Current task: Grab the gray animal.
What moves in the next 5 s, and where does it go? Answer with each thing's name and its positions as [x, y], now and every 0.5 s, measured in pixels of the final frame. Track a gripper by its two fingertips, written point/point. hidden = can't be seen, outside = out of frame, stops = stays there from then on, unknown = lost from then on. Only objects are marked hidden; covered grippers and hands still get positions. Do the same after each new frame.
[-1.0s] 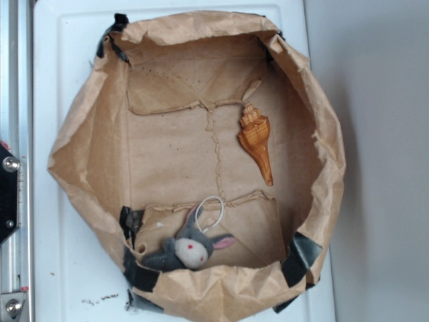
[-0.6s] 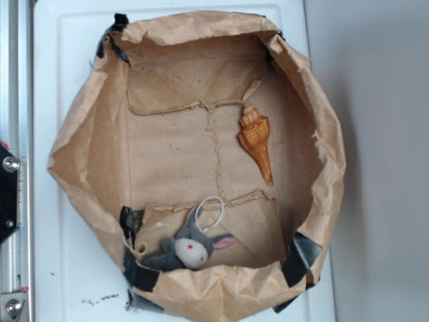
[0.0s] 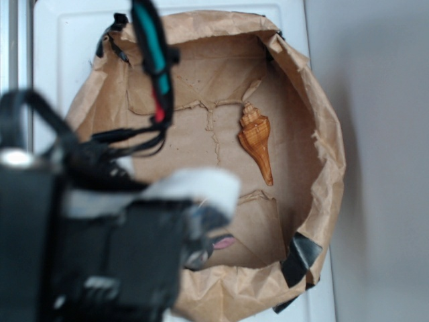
gray plush donkey: [186, 248] hidden hidden [186, 248] [186, 248] [186, 248] [186, 248] hidden hidden hidden [180, 200]
black robot gripper: [117, 184]/[114, 312] [170, 152]/[167, 266] [184, 149]/[181, 255] [198, 145]/[195, 244] [192, 113]/[190, 203] [212, 129]/[208, 211] [198, 188]/[191, 258] [185, 202]/[180, 267] [194, 228]/[188, 265] [203, 222]/[194, 251] [195, 154]/[190, 184]

